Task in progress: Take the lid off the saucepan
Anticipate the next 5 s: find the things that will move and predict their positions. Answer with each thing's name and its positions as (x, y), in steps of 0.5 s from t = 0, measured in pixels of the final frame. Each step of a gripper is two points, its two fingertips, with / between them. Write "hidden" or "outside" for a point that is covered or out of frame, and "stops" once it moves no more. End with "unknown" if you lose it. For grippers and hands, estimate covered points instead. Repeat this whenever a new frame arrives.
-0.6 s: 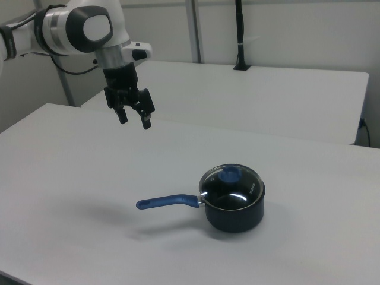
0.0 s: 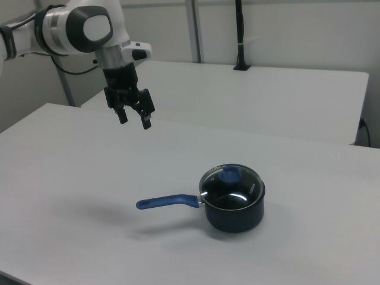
glass lid with blue knob: (231, 186) (231, 186) (231, 186) (231, 186) (231, 186) (231, 186) (230, 186) (225, 179) (217, 167) (201, 161) (173, 163)
gripper: (148, 128)/(126, 123) (155, 130)/(133, 125) (201, 144)/(174, 138) (233, 163)/(205, 156) (246, 178)/(218, 168) (246, 182)/(219, 171) (242, 183)/(222, 175) (241, 181)/(224, 174) (236, 165)/(218, 160) (210, 146)/(193, 142) (174, 138)/(158, 135)

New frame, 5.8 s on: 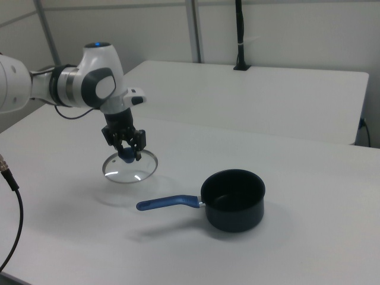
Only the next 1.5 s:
glass lid with blue knob: (130, 166) (133, 185) (134, 188) (135, 189)
gripper: (139, 159)/(124, 157) (140, 179)/(126, 178) (143, 180)/(125, 178) (147, 161)/(125, 159)

